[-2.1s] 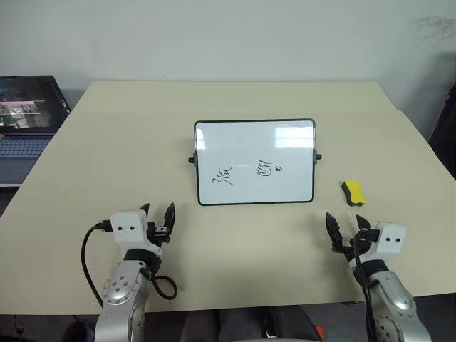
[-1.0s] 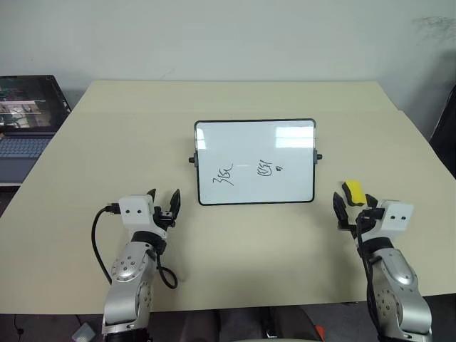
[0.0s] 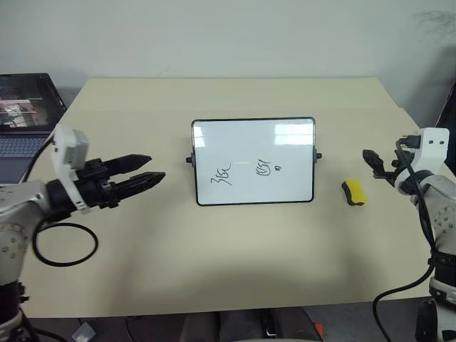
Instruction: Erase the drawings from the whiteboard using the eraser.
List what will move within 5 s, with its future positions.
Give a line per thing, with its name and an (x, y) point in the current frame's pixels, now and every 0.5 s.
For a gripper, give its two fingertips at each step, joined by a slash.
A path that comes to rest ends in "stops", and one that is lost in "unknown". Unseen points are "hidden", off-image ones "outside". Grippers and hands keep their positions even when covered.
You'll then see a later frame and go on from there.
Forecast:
yellow and black eraser: (354, 193) (354, 193) (354, 193) (354, 193) (353, 192) (353, 191) (334, 136) (280, 132) (223, 160) (225, 153) (229, 161)
left gripper: (152, 158)/(165, 174) (143, 161)/(153, 177) (141, 168)/(151, 184) (140, 171)/(150, 187) (138, 172)/(149, 188) (136, 171)/(147, 187) (136, 171)/(147, 187) (139, 174)/(150, 190) (143, 177)/(154, 194) (148, 167)/(159, 187) (148, 161)/(160, 179)
right gripper: (363, 151)/(393, 162) (354, 170)/(381, 175) (346, 182)/(373, 185) (344, 187)/(367, 188) (345, 190)/(360, 189) (346, 189)/(359, 188) (326, 138)/(341, 131) (272, 136)/(284, 124) (219, 166)/(222, 152) (223, 159)/(225, 145) (227, 168)/(228, 154)

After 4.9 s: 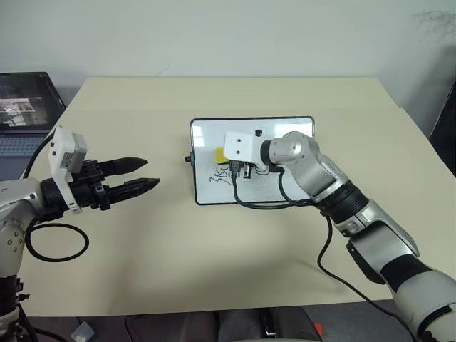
yellow and black eraser: (229, 156) (228, 182) (222, 180) (226, 142) (222, 182) (224, 192) (225, 172) (223, 181) (224, 179) (233, 177) (249, 175)
left gripper: (148, 162)/(160, 180) (147, 157)/(160, 176) (148, 152)/(161, 171) (148, 153)/(161, 172) (150, 156)/(162, 175) (150, 159)/(161, 177) (148, 155)/(160, 173) (149, 153)/(162, 171) (151, 152)/(163, 170) (154, 150)/(166, 168) (157, 151)/(168, 170)
right gripper: (227, 162)/(229, 149) (227, 190)/(227, 175) (221, 187)/(221, 173) (224, 148)/(226, 135) (220, 189)/(220, 175) (223, 199)/(222, 185) (224, 179)/(223, 165) (223, 188)/(220, 174) (224, 186)/(222, 172) (233, 184)/(231, 170) (248, 182)/(247, 167)

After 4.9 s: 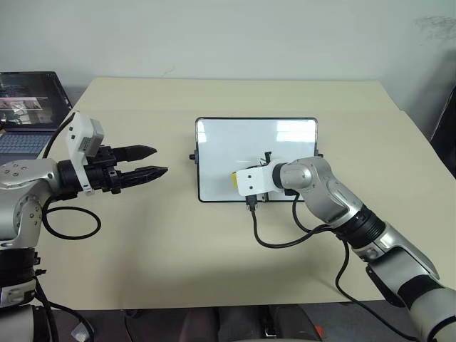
yellow and black eraser: (247, 179) (257, 158) (280, 144) (274, 148) (327, 130) (368, 118) (300, 133) (261, 144) (256, 152) (253, 154) (250, 172)
left gripper: (157, 150)/(168, 169) (157, 155)/(169, 172) (163, 154)/(173, 172) (164, 155)/(174, 172) (162, 156)/(173, 174) (166, 154)/(177, 172) (169, 154)/(179, 172) stops
right gripper: (247, 186)/(244, 171) (254, 165)/(256, 151) (274, 149)/(280, 136) (269, 154)/(274, 140) (320, 134)/(333, 121) (360, 121)/(377, 111) (292, 138)/(303, 125) (255, 149)/(262, 135) (253, 158)/(256, 144) (250, 161)/(252, 147) (247, 178)/(249, 163)

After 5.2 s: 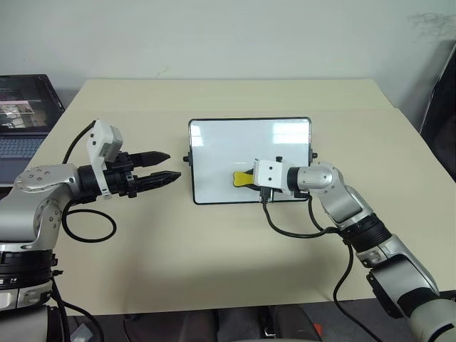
yellow and black eraser: (249, 180) (254, 157) (257, 159) (254, 175) (251, 177) (248, 179) (246, 180) (275, 149) (370, 131) (375, 166) (353, 156)
left gripper: (170, 157)/(182, 173) (170, 156)/(181, 173) (169, 156)/(180, 173) (168, 156)/(179, 173) (167, 154)/(178, 171) (167, 153)/(178, 170) (167, 151)/(178, 169) (170, 154)/(180, 171) (168, 158)/(178, 175) (158, 161)/(168, 177) (159, 158)/(171, 174)
right gripper: (246, 186)/(248, 172) (252, 164)/(254, 150) (255, 166)/(256, 151) (253, 182)/(253, 167) (249, 184)/(249, 170) (247, 185)/(247, 171) (244, 186)/(245, 172) (270, 154)/(277, 141) (362, 133)/(380, 126) (366, 165)/(384, 161) (344, 156)/(361, 150)

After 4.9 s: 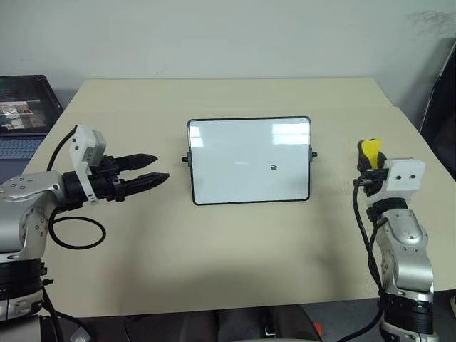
yellow and black eraser: (370, 157) (284, 151) (281, 156) (280, 170) (279, 181) (293, 152) (319, 127) (352, 172) (355, 196) stops
left gripper: (158, 158)/(170, 175) (164, 156)/(175, 172) (158, 162)/(169, 178) (160, 160)/(172, 176) (163, 158)/(175, 174) (167, 155)/(179, 171) (171, 155)/(182, 171) (173, 155)/(185, 171) (166, 154)/(179, 170) (133, 132)/(154, 145) (97, 133)/(124, 130)
right gripper: (361, 156)/(379, 152) (276, 155)/(288, 143) (276, 161)/(284, 148) (275, 175)/(280, 162) (276, 186)/(280, 173) (288, 157)/(296, 144) (311, 131)/(325, 120) (345, 171)/(358, 168) (350, 184)/(365, 184) (353, 141)/(380, 148) (348, 142)/(378, 145)

